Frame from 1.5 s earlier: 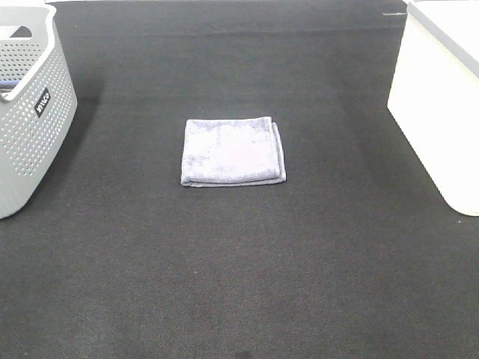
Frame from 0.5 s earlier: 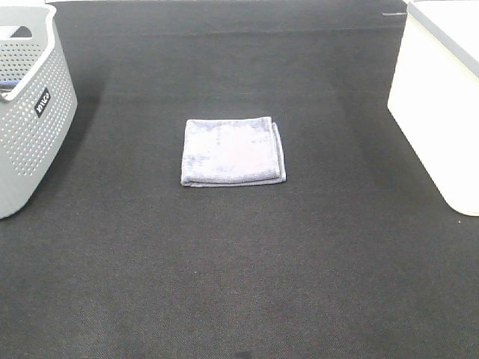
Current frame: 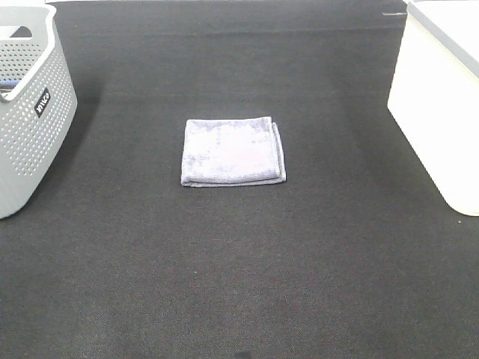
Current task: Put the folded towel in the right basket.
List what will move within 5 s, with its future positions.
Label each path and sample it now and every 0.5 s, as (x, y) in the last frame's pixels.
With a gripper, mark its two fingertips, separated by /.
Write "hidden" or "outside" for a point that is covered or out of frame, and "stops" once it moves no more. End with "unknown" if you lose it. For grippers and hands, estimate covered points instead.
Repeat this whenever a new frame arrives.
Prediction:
black robot gripper: outside outside outside outside outside outside outside outside (305, 12)/(347, 13) (265, 89)/(301, 95) (251, 122)/(285, 129)

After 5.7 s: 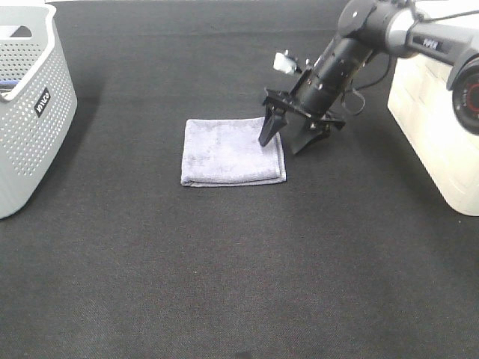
folded lavender towel: (233, 152) (244, 132) (255, 112) (278, 93) (349, 73) (421, 53) (474, 39) hidden hidden hidden hidden
black robot gripper: (263, 146)/(294, 153) (262, 119)/(284, 125) (262, 93)/(273, 96) (261, 72)/(265, 73) outside outside outside outside outside outside outside

